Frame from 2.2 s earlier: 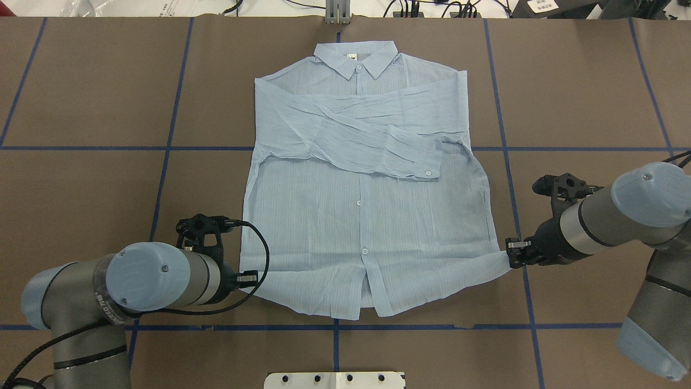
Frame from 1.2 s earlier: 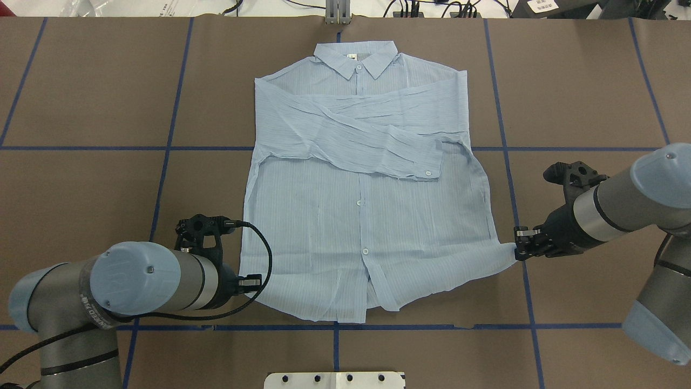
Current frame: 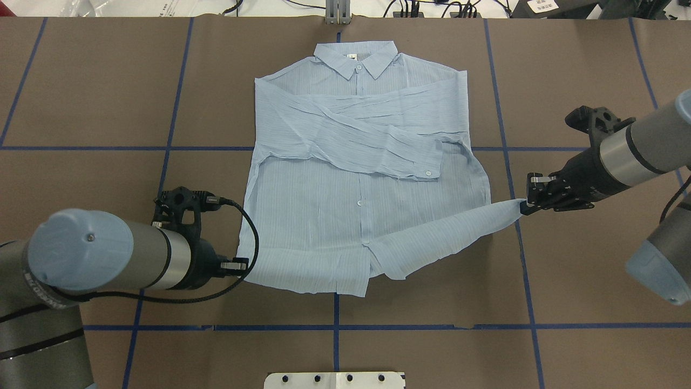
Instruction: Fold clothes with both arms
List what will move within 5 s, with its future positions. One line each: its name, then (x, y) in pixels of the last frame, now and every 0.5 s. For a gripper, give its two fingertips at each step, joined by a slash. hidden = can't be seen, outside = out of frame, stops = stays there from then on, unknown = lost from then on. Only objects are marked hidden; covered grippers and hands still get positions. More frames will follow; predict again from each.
light blue shirt: (363, 173) (367, 147) (366, 140) (363, 128) (362, 121) stops
robot's left gripper: (238, 270)/(238, 270) (229, 200)/(229, 200) (236, 146)/(236, 146) (233, 94)/(233, 94) (236, 73)/(237, 73) (237, 71)/(237, 71) (239, 71)/(239, 71) (241, 69)/(241, 69) (236, 69)/(246, 67) (224, 68)/(256, 61) (225, 67)/(259, 58)
robot's right gripper: (521, 211)/(522, 211) (519, 183)/(519, 183) (508, 127)/(509, 127) (497, 80)/(497, 80) (492, 69)/(493, 69) (473, 59)/(474, 59) (472, 60)/(472, 60) (470, 57)/(470, 57) (463, 56)/(473, 60) (455, 64)/(489, 74) (458, 122)/(494, 130)

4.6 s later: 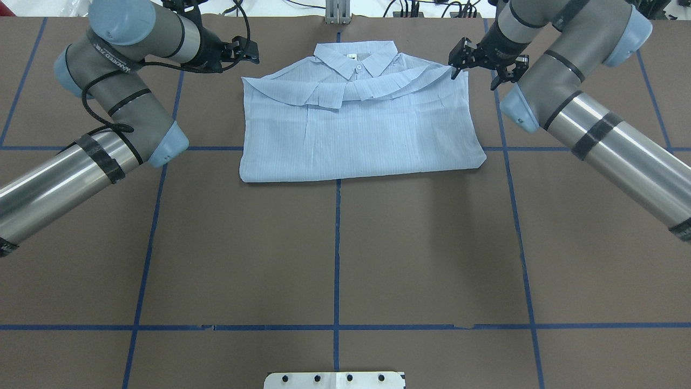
light blue shirt: (360, 119) (360, 119) (360, 119) (366, 122) (375, 126) (415, 157) (450, 219) (456, 246) (454, 260) stops
robot's left gripper: (224, 68)/(257, 60) (227, 67)/(260, 57) (228, 68)/(261, 57) (227, 69)/(261, 59) (227, 70)/(259, 60) (222, 72)/(255, 62) (217, 76)/(249, 66) (213, 80)/(246, 70) (246, 117)/(279, 104) (297, 168)/(328, 149) (314, 197)/(346, 181)
robot's right gripper: (454, 80)/(490, 90) (461, 134)/(496, 141) (462, 148)/(492, 154) (480, 155)/(483, 156) (488, 161)/(488, 161) (541, 225)/(541, 225) (544, 343)/(544, 343) outside (454, 321)/(494, 324) (462, 230)/(504, 241) (461, 218)/(503, 230)

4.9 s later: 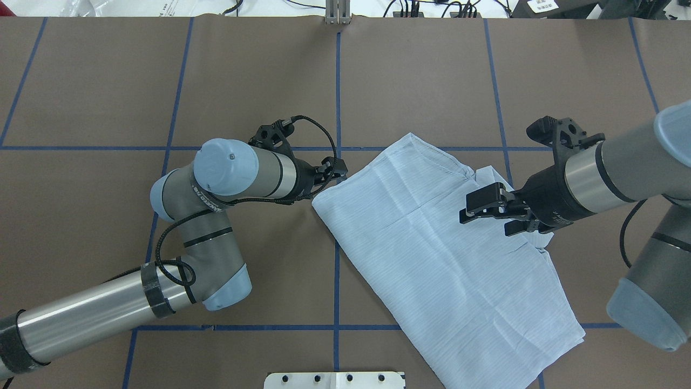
light blue shirt: (453, 263) (453, 263) (453, 263) (454, 263) (454, 263) (454, 262) (440, 251) (400, 219) (381, 195) (366, 178) (366, 179)
robot's left gripper: (313, 192)/(344, 175) (315, 207)/(345, 191) (315, 209)/(345, 194) (317, 211)/(345, 196) (320, 210)/(344, 199) (333, 204)/(335, 203) (317, 171)/(317, 171) (307, 109)/(307, 109) (306, 66)/(307, 65) (306, 58)/(307, 58) (293, 62)/(319, 50)
robot's right gripper: (461, 219)/(503, 230) (461, 218)/(502, 229) (461, 218)/(503, 229) (462, 218)/(503, 229) (462, 217)/(504, 229) (464, 217)/(505, 229) (464, 216)/(505, 228) (467, 208)/(508, 221) (471, 200)/(511, 214) stops

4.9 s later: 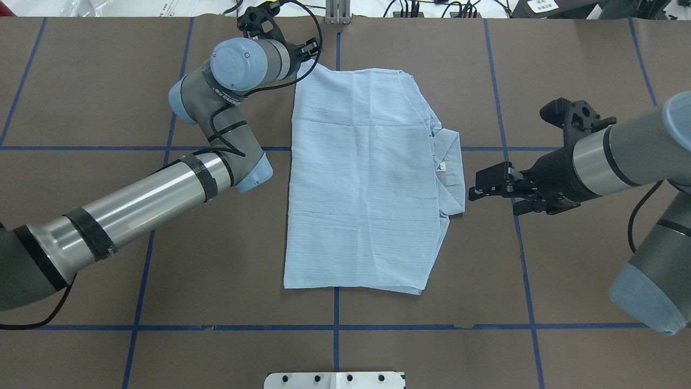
robot's left gripper: (297, 61)/(316, 51) (266, 94)/(299, 79) (240, 157)/(275, 141) (257, 253)/(292, 232) (273, 293)/(309, 272) (283, 292)/(314, 274) (291, 288)/(310, 277) (293, 281)/(304, 274) (289, 277)/(302, 269) (296, 273)/(296, 273) (297, 271)/(297, 271)
robot's right gripper: (470, 196)/(511, 209) (472, 194)/(513, 207) (474, 190)/(515, 204) (475, 191)/(516, 204) (476, 191)/(516, 204) (476, 191)/(516, 204) (477, 192)/(518, 205) (477, 192)/(518, 205) (478, 192)/(518, 205) (477, 194)/(517, 207) (450, 215)/(491, 229)

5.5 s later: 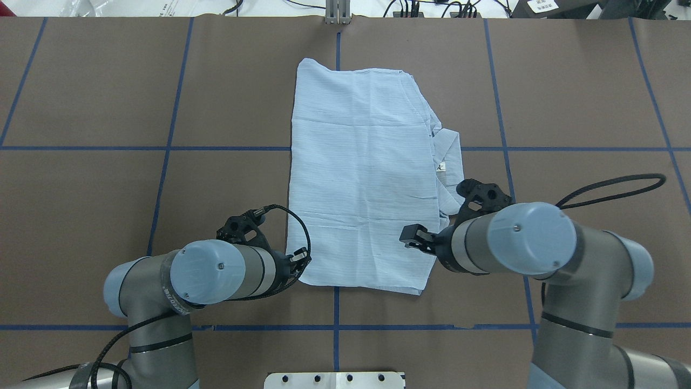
robot's right gripper: (409, 243)/(449, 261) (387, 256)/(426, 276) (391, 264)/(429, 284) (395, 267)/(432, 286) (396, 268)/(432, 287) (400, 273)/(424, 285) stops

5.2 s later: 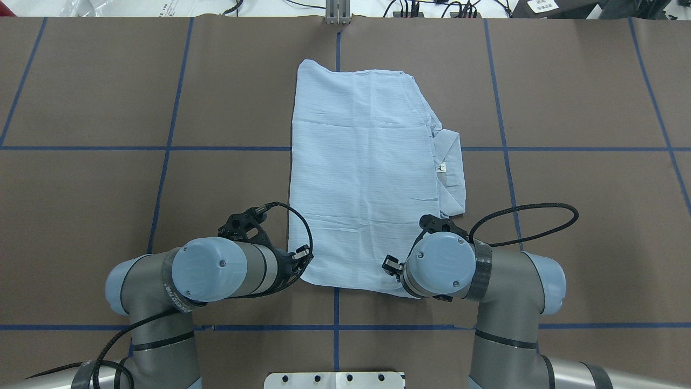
light blue shirt: (367, 180) (370, 181) (370, 182) (370, 183) (368, 211) (363, 249) (364, 239) (367, 218) (369, 204) (369, 196) (369, 194)
robot's left gripper: (300, 268)/(300, 268) (300, 268)/(300, 268) (301, 268)/(301, 267) (297, 269)/(298, 269) (292, 298)/(292, 297) (283, 351)/(283, 351) (279, 310)/(280, 310) (287, 215)/(287, 215) (286, 165)/(286, 165) (287, 142)/(288, 142) (293, 140)/(293, 139)
robot's right gripper: (402, 278)/(421, 287) (408, 281)/(413, 283) (407, 277)/(408, 278) (405, 277)/(406, 277) (398, 300)/(399, 301) (393, 337)/(394, 338) (405, 287)/(406, 288) (416, 219)/(417, 220) (405, 164)/(406, 164) (399, 142)/(399, 142) (395, 139)/(395, 140)

